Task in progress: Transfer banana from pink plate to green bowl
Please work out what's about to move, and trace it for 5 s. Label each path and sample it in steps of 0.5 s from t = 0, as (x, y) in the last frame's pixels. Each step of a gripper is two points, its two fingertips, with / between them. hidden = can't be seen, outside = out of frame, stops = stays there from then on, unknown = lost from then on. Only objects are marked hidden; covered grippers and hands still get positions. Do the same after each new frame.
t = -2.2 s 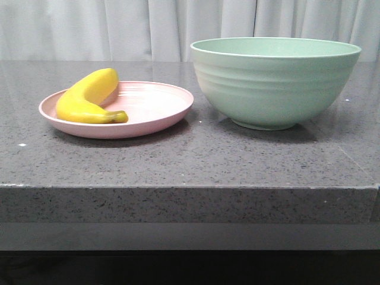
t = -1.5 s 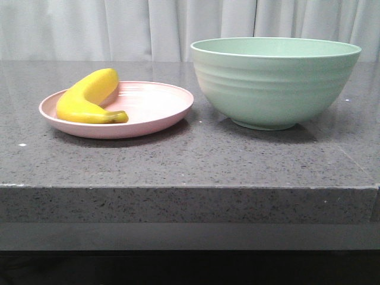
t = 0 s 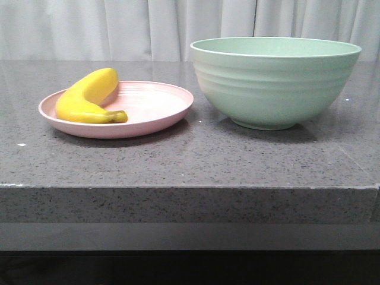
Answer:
yellow banana: (88, 97) (88, 97) (88, 97) (88, 97) (88, 97) (90, 97) (91, 97) (95, 98) (113, 54) (131, 11) (139, 3)
left black gripper: outside outside (0, 9)/(5, 8) (20, 46)/(74, 45) (50, 86)/(114, 86) (60, 101)/(117, 104) (64, 104)/(113, 110) (71, 100)/(112, 107) outside outside outside

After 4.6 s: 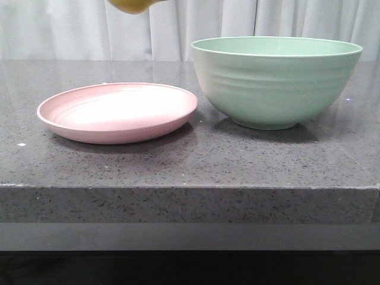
yellow banana: (134, 3) (141, 3) (147, 3) (147, 3) (147, 4) (147, 11) (201, 16) (261, 17) (263, 33) (262, 55) (263, 62)

